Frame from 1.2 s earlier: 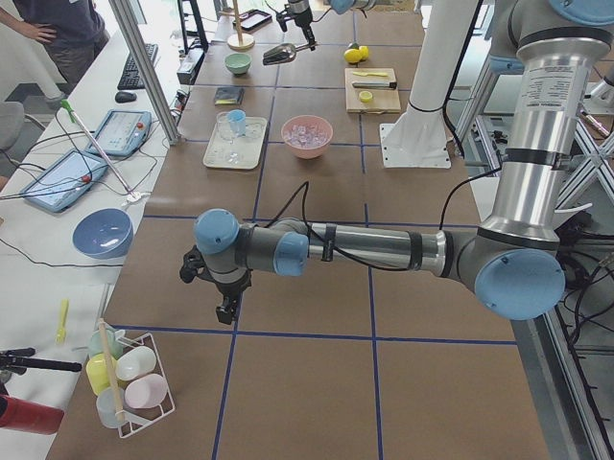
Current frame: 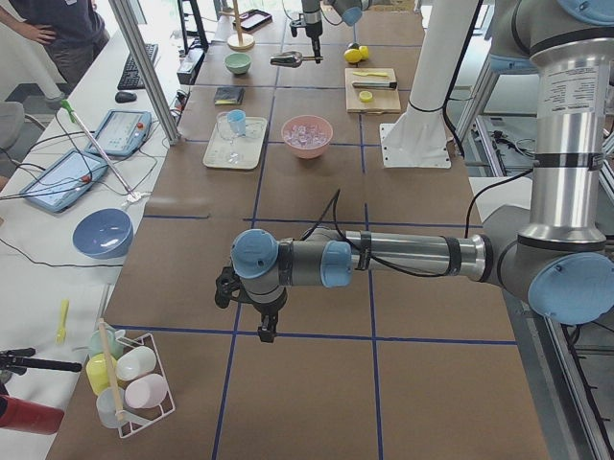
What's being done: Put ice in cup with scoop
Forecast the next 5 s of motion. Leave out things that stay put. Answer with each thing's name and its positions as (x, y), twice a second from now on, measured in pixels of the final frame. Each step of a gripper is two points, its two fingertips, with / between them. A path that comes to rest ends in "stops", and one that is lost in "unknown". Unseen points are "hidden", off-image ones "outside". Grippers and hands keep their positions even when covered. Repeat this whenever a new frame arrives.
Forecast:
metal scoop: (293, 59) (301, 67) (305, 71) (309, 74) (312, 77) stops
robot's right gripper: (320, 66)/(320, 63) (329, 74)/(329, 72) (333, 79)/(333, 77) (336, 79)/(336, 76) (339, 82)/(339, 80) (339, 83)/(339, 81) (338, 85)/(337, 78) (323, 72)/(323, 62) (305, 45)/(302, 35) (304, 19)/(301, 11) (307, 8)/(307, 0)

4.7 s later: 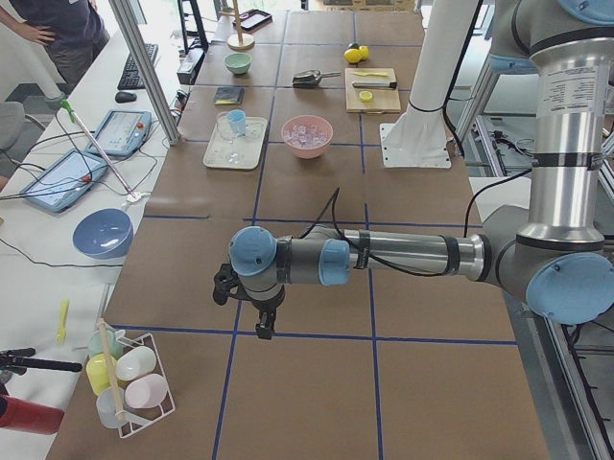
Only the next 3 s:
robot's left gripper: (270, 330)/(277, 295) (270, 330)/(277, 296) (265, 322)/(274, 288) (262, 319)/(271, 285) stops

